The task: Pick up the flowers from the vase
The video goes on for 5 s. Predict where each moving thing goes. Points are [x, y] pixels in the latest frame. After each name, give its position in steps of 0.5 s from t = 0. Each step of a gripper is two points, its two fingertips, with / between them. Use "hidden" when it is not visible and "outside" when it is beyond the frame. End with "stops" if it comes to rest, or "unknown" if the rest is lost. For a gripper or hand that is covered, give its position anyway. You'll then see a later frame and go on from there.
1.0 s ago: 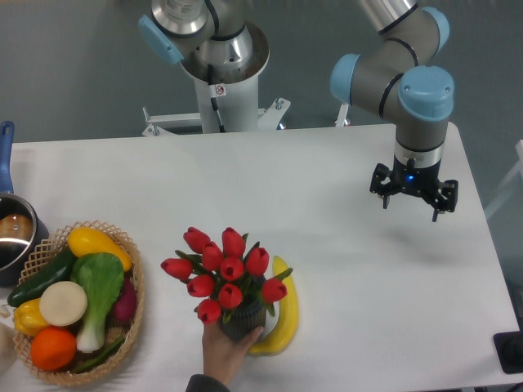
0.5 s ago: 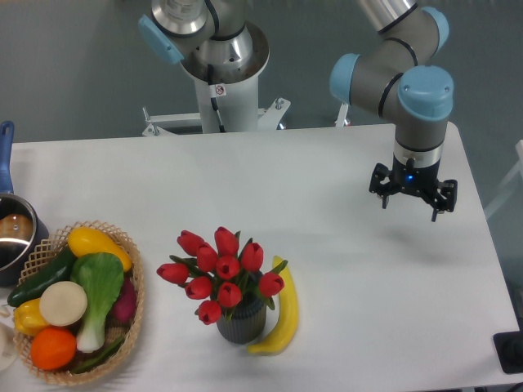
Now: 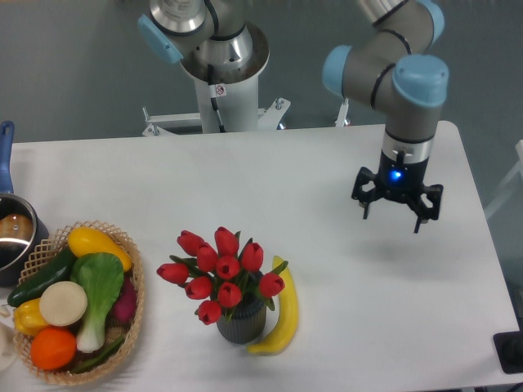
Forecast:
red tulip bouquet: [226, 277] [226, 277] [226, 277] [225, 277] [225, 277] [219, 277] [221, 277] [234, 266] [263, 252] [278, 243] [305, 225]
gripper: [416, 227]/[369, 215] [361, 255]/[311, 229] [323, 262]/[277, 228] [287, 286]/[247, 249] [253, 293]/[217, 253] [229, 292]/[208, 267] [229, 284]/[229, 284] [235, 269]/[235, 269] [266, 260]/[266, 260] [273, 250]/[273, 250] [275, 240]/[275, 240]

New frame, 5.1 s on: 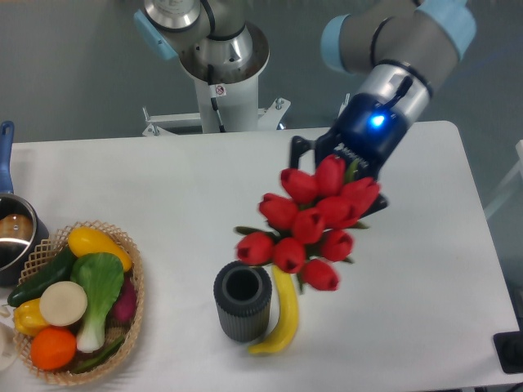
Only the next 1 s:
red tulip bouquet: [310, 222] [403, 207] [440, 226]
gripper: [287, 235]/[287, 235] [393, 224]/[393, 224] [441, 216]/[441, 216]

